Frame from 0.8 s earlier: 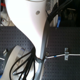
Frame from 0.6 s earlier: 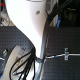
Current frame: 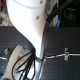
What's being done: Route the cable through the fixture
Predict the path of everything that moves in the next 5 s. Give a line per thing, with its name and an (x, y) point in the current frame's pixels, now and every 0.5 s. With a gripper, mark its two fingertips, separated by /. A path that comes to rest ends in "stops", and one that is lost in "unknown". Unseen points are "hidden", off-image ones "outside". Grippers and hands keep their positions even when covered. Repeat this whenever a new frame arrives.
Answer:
robot gripper: (24, 57)/(24, 59) (21, 54)/(21, 56) (20, 53)/(19, 55) (19, 52)/(19, 54) (19, 51)/(19, 53) (20, 51)/(20, 53) (20, 52)/(20, 54) (20, 52)/(20, 54) (20, 51)/(20, 53) (18, 50)/(18, 52) (17, 49)/(17, 51)

